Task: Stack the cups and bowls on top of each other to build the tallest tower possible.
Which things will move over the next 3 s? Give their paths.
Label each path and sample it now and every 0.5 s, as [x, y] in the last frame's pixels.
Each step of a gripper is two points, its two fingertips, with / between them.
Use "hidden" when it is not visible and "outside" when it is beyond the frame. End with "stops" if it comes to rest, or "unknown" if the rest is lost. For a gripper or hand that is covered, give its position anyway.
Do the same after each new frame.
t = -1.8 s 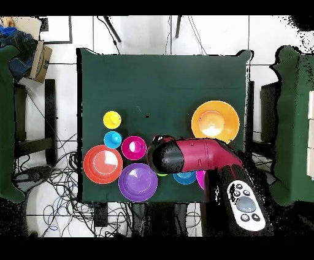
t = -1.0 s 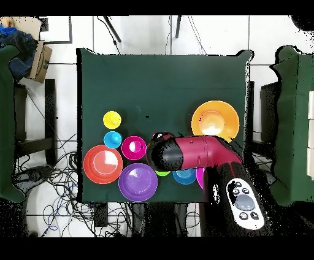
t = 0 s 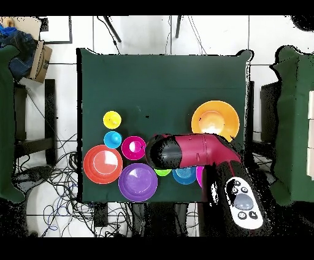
gripper: [166, 140]/[176, 142] [160, 136]/[171, 138] [161, 135]/[171, 137] [163, 135]/[174, 136] [162, 135]/[172, 136] [158, 135]/[168, 136] [145, 136]/[156, 136]

